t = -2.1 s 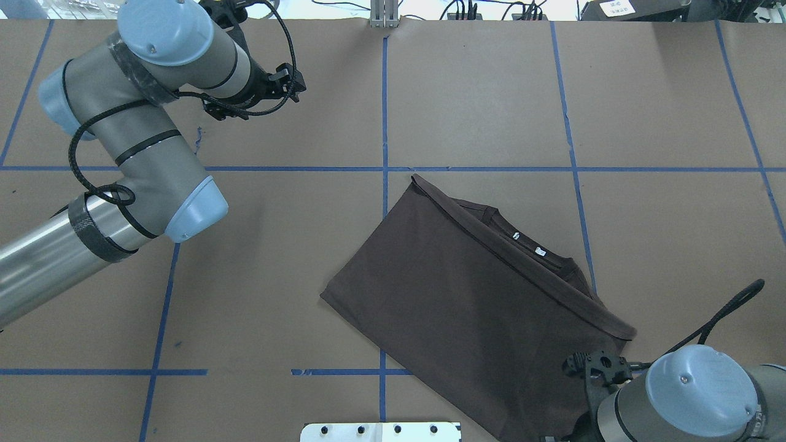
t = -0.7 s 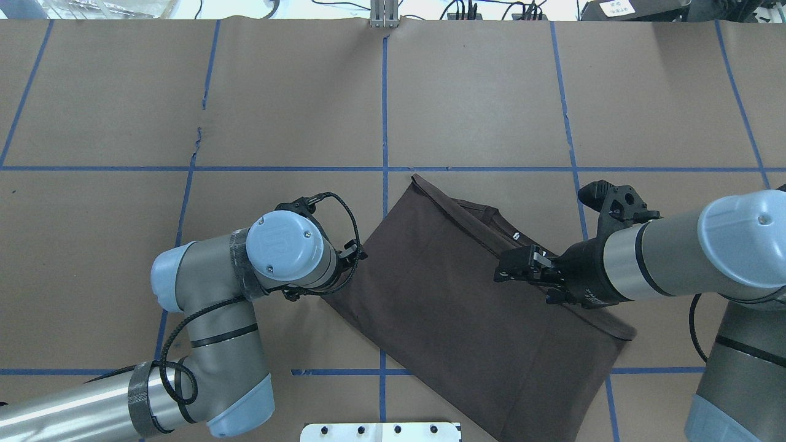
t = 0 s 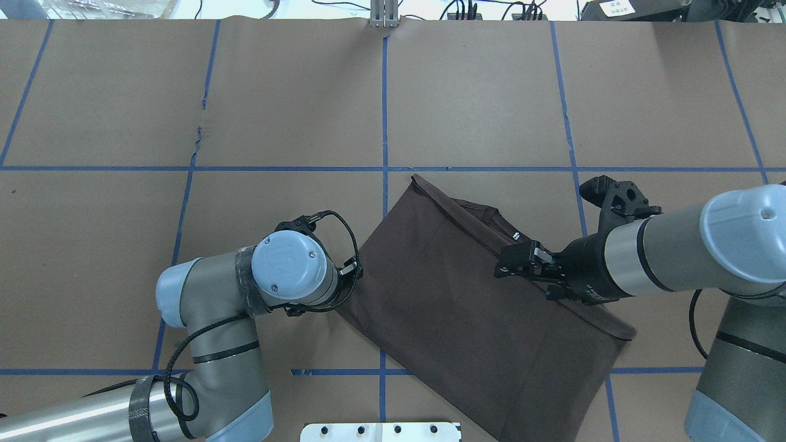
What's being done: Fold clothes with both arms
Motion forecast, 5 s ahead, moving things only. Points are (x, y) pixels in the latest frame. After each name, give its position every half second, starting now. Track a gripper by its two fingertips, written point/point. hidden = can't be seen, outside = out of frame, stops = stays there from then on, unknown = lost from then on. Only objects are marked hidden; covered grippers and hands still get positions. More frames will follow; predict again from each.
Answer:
dark brown T-shirt: (480, 313) (480, 313) (473, 308) (451, 292) (420, 266) (393, 238) (393, 224) (391, 222) stops
robot's left gripper: (315, 302)/(348, 282) (326, 300)/(340, 292) (329, 295)/(332, 294) (321, 267)/(322, 267) (288, 194)/(289, 194) (302, 134)/(303, 134) (326, 109)/(327, 109) (305, 95)/(323, 90) (255, 105)/(299, 96) (254, 119)/(302, 109) (254, 125)/(302, 116)
robot's right gripper: (497, 271)/(545, 292) (499, 269)/(546, 289) (501, 266)/(548, 287) (503, 262)/(550, 284) (504, 259)/(551, 281) (505, 252)/(551, 274) (503, 247)/(549, 269) (496, 238)/(542, 260) (468, 231)/(517, 242) (442, 267)/(491, 273) (439, 310)/(487, 311)

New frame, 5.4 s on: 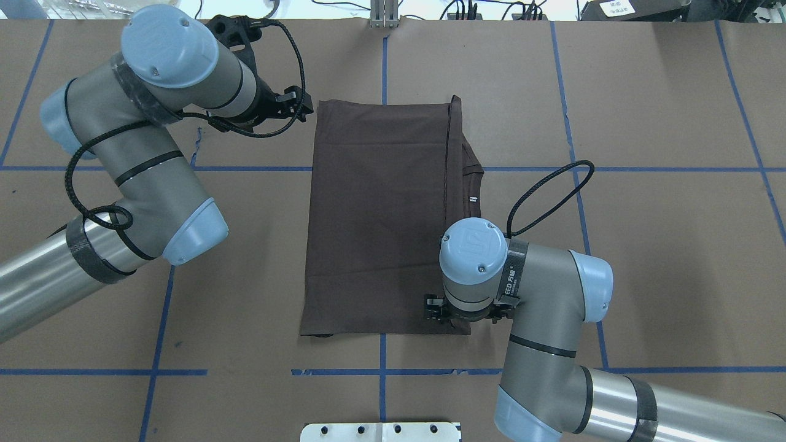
robot's left gripper: (253, 127)/(301, 117) (254, 127)/(302, 117) (248, 130)/(297, 120) (249, 135)/(299, 125) (251, 134)/(301, 124) (272, 206)/(319, 191) (301, 312)/(346, 290) (296, 335)/(341, 312) (296, 332)/(338, 311) (295, 328)/(334, 308) (291, 328)/(328, 309)
robot's right gripper: (443, 319)/(491, 319) (449, 322)/(497, 320) (457, 319)/(505, 318) (488, 314)/(537, 312) (504, 299)/(555, 296) (472, 265)/(523, 263) (460, 260)/(512, 258) stops

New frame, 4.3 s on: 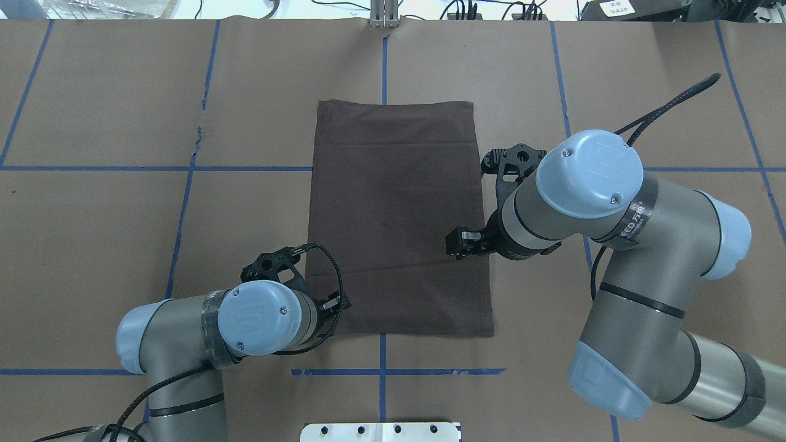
robot's left gripper: (296, 330)/(336, 309) (292, 328)/(329, 308) (294, 328)/(326, 312) (296, 330)/(326, 314) (297, 335)/(327, 319) (307, 332)/(322, 323) (316, 328)/(318, 327) (317, 327)/(318, 326) (316, 324)/(318, 323) stops
robot's right gripper: (459, 254)/(512, 254) (460, 254)/(512, 253) (460, 254)/(512, 253) (460, 253)/(513, 253) (461, 251)/(514, 251) (462, 250)/(515, 251) (463, 250)/(516, 251) (458, 264)/(510, 276) (447, 295)/(497, 316) (431, 306)/(476, 328) (438, 307)/(481, 328)

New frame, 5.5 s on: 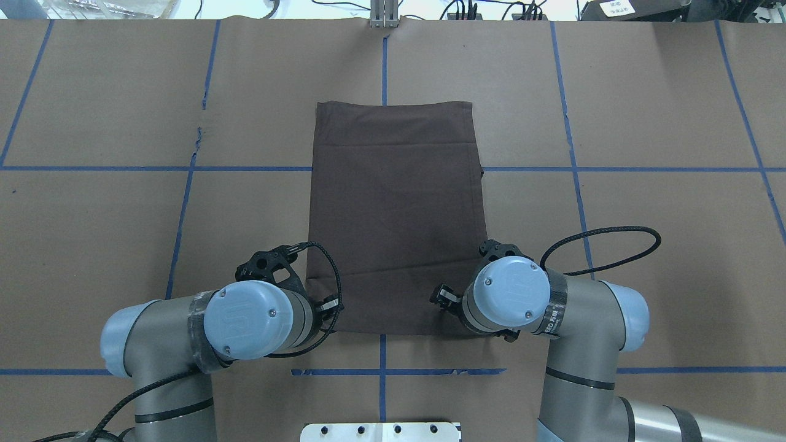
dark brown T-shirt: (397, 220) (397, 220) (397, 220) (397, 220) (396, 219) (395, 219) (391, 225) (376, 271) (372, 269) (372, 247) (369, 233)
robot's left gripper: (316, 320)/(317, 319) (316, 319)/(318, 319) (315, 320)/(317, 319) (314, 318)/(315, 318) (313, 319)/(315, 318) (313, 318)/(315, 317) (311, 324)/(312, 323) (311, 382)/(313, 381) (309, 372)/(311, 371) (299, 246)/(301, 245) (292, 208)/(294, 207)
robot's right gripper: (446, 307)/(489, 328) (454, 309)/(496, 330) (457, 312)/(491, 330) (458, 314)/(489, 329) (460, 312)/(476, 321) (459, 308)/(460, 309) (456, 312)/(457, 313) (459, 333)/(461, 334) (453, 302)/(455, 303) (437, 224)/(439, 225) (431, 172)/(433, 174)

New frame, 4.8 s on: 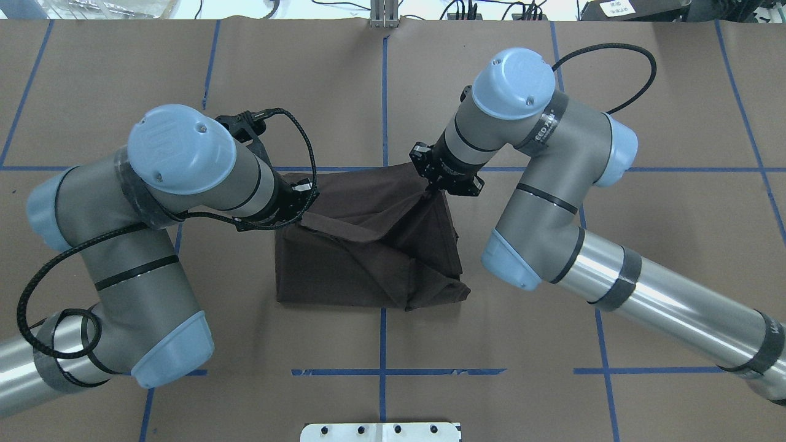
dark brown T-shirt: (368, 238) (369, 225) (366, 201) (366, 194) stops
robot's left gripper: (295, 217)/(297, 217) (291, 200)/(293, 199) (285, 140)/(287, 139) (233, 84)/(264, 71) (230, 88)/(272, 71) (222, 96)/(265, 78) stops
robot's right gripper: (431, 190)/(432, 191) (431, 166)/(433, 168) (427, 139)/(432, 142) (441, 96)/(468, 112) (417, 111)/(457, 130) (372, 192)/(416, 203) (372, 223)/(408, 223) (384, 224)/(405, 223) (398, 224)/(398, 224) (410, 193)/(410, 193) (439, 146)/(439, 146)

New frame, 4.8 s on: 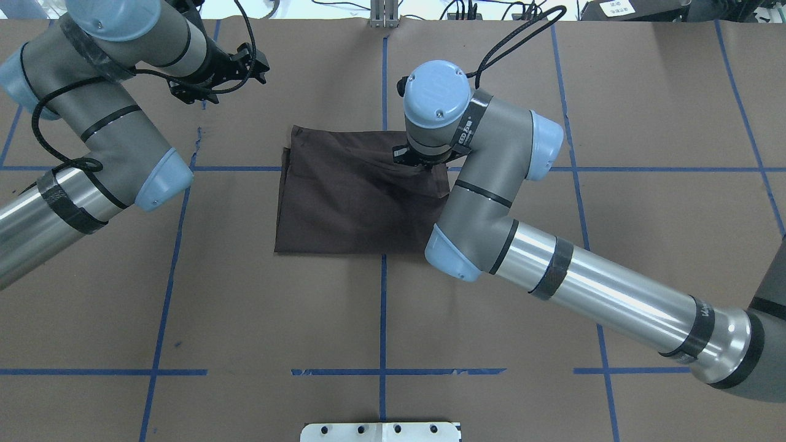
robot's left gripper: (218, 98)/(261, 80) (218, 97)/(262, 79) (215, 93)/(260, 77) (173, 96)/(222, 95) (36, 66)/(88, 82) outside outside outside outside outside outside
robot's right gripper: (428, 164)/(428, 164) (446, 134)/(447, 134) (443, 113)/(479, 110) (519, 74)/(566, 70) (713, 103)/(763, 88) outside outside outside outside outside outside

